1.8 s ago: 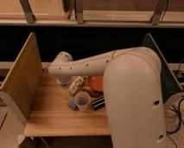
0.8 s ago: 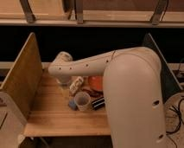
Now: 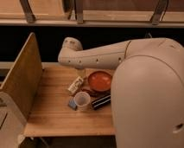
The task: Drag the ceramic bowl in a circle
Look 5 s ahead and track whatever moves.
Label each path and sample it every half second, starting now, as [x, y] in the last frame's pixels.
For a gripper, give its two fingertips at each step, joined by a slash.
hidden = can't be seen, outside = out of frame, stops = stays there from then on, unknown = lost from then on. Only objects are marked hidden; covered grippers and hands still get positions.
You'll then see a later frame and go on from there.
robot's right gripper: [83, 77]/[85, 58] [88, 74]/[92, 55] [92, 83]/[101, 67] [104, 91]/[113, 77] [104, 92]/[112, 78] [102, 96]/[109, 82] [101, 94]/[104, 79] [99, 95]/[100, 80] [100, 95]/[100, 81] [101, 96]/[101, 83] [101, 91]/[101, 86]

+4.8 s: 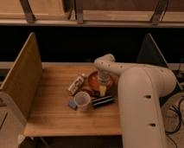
orange ceramic bowl: [101, 81] [100, 79] [100, 79] [101, 82] [102, 85] [104, 84] [103, 80] [96, 82] [101, 85] [106, 82] [101, 80]
small white bottle: [76, 85] [76, 85] [76, 85] [74, 84] [73, 84] stops
black box with white stripes: [103, 101] [103, 98] [103, 96] [103, 99] [104, 101] stops
robot's right gripper: [101, 93]/[101, 86] [101, 89]/[101, 88] [96, 87]/[96, 86] [90, 89]/[90, 88] [95, 95]/[95, 94] [105, 93]/[105, 92] [100, 89]/[100, 88] [92, 90]/[92, 89] [99, 96]/[99, 95] [105, 92]/[105, 91] [96, 87]/[96, 86]

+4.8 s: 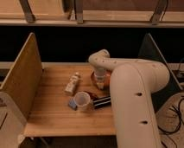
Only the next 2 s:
orange ceramic bowl: [103, 79] [98, 82] [95, 83] [97, 81] [98, 79]
robot's right gripper: [100, 88]/[100, 87] [92, 88]/[92, 88] [95, 95]/[96, 95] [103, 94]/[103, 94] [96, 89]/[96, 88]

